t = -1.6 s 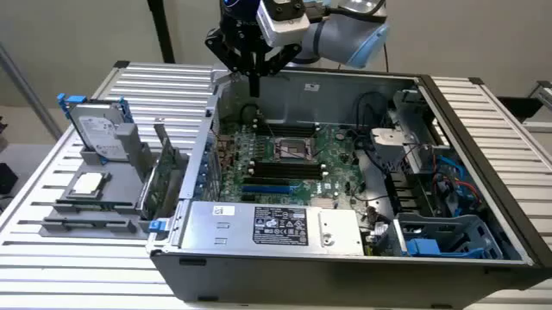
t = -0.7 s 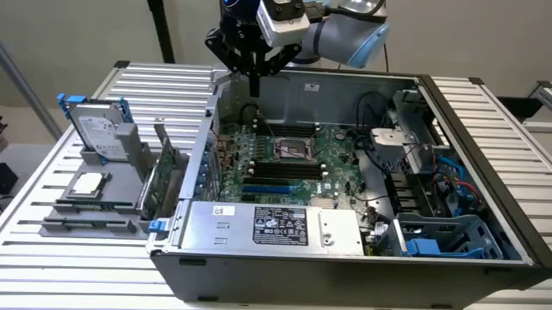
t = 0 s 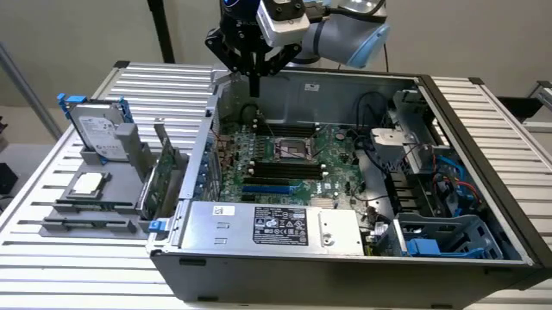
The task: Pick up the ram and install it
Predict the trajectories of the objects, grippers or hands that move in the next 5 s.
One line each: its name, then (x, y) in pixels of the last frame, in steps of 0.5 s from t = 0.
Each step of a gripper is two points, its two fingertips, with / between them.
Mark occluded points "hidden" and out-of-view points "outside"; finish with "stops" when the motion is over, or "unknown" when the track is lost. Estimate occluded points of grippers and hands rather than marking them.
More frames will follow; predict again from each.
gripper: (255, 93)/(255, 93) (255, 93)/(255, 93) (247, 93)/(247, 93) (232, 93)/(232, 93) (217, 93)/(217, 93) (202, 94)/(202, 94) (186, 95)/(186, 95) (170, 98)/(170, 98) (154, 100)/(154, 100) (137, 103)/(137, 103) (119, 106)/(119, 106)

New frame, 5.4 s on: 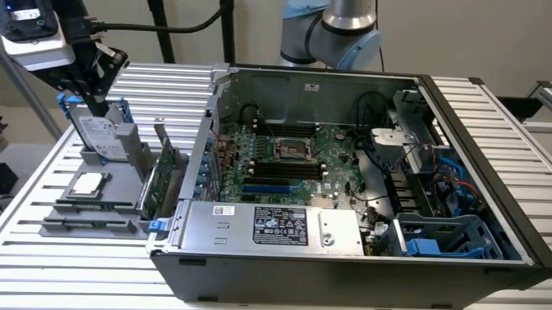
gripper: (105, 110)/(105, 110) (90, 116)/(90, 116) (78, 124)/(78, 124) (67, 132)/(67, 132) (56, 139)/(56, 139) stops

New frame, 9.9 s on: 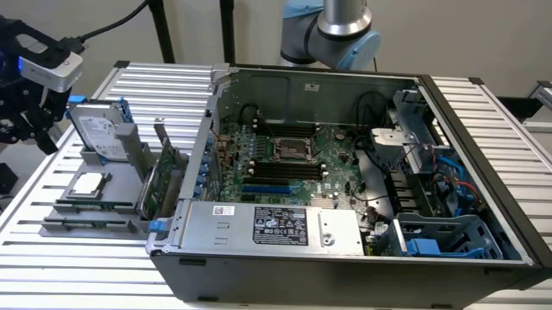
gripper: (51, 147)/(51, 147) (52, 148)/(52, 148) (52, 150)/(52, 150) (53, 152)/(53, 152) (54, 154)/(54, 154) (54, 157)/(54, 157) (54, 164)/(54, 164) (57, 170)/(57, 170) (61, 175)/(61, 175) (78, 155)/(42, 199) (81, 160)/(46, 204)

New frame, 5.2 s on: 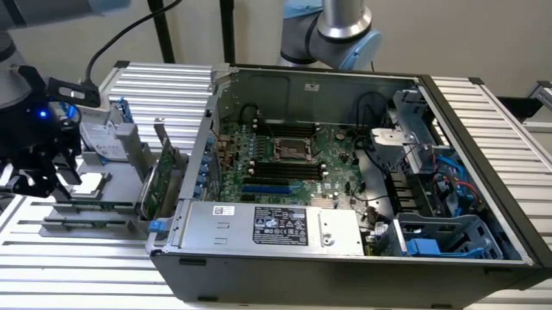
gripper: (81, 162)/(48, 206) (82, 166)/(51, 211) (83, 171)/(55, 216) (84, 175)/(58, 221) (86, 179)/(60, 225) (87, 183)/(64, 228) (89, 187)/(67, 232) (90, 190)/(70, 235) (92, 193)/(72, 238) (94, 196)/(75, 241) (95, 198)/(78, 242)

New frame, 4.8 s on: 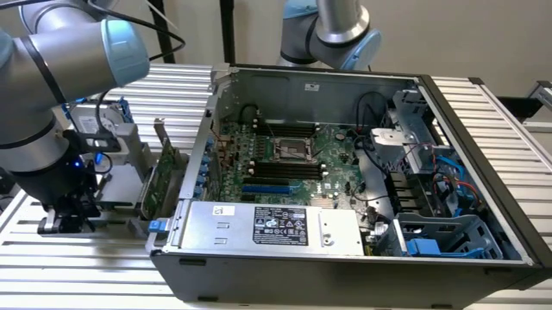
gripper: (95, 198)/(77, 242) (96, 197)/(79, 241) (96, 197)/(79, 241) (96, 197)/(79, 241) (92, 217)/(88, 226) (91, 222)/(91, 222) stops

